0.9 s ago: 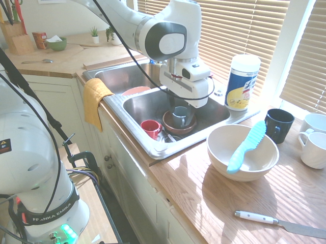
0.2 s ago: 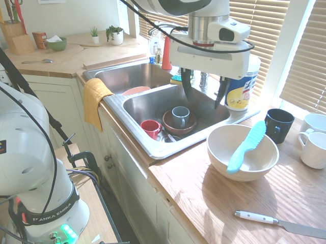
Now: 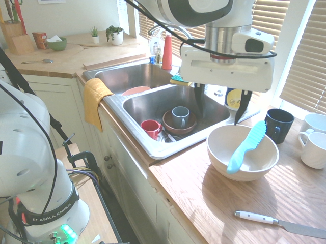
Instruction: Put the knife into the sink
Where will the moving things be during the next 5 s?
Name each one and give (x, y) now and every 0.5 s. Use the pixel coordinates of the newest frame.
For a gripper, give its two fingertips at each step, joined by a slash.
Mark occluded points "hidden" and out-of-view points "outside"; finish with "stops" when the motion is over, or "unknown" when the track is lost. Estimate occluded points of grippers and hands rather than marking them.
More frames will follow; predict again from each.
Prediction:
light blue plastic knife: (248, 145) (248, 145) (248, 145) (248, 145) (242, 144) (244, 136) (227, 127) (204, 119) (188, 117) (188, 131) (188, 139)
gripper: (235, 120)/(205, 113) (253, 149)/(222, 141) (255, 155)/(225, 145) (249, 154)/(229, 146) (242, 152)/(233, 148) (241, 147)/(236, 145) (231, 98)/(226, 97) (197, 106)/(195, 105) (183, 121)/(181, 120) (180, 136)/(178, 135) (180, 144)/(179, 142)

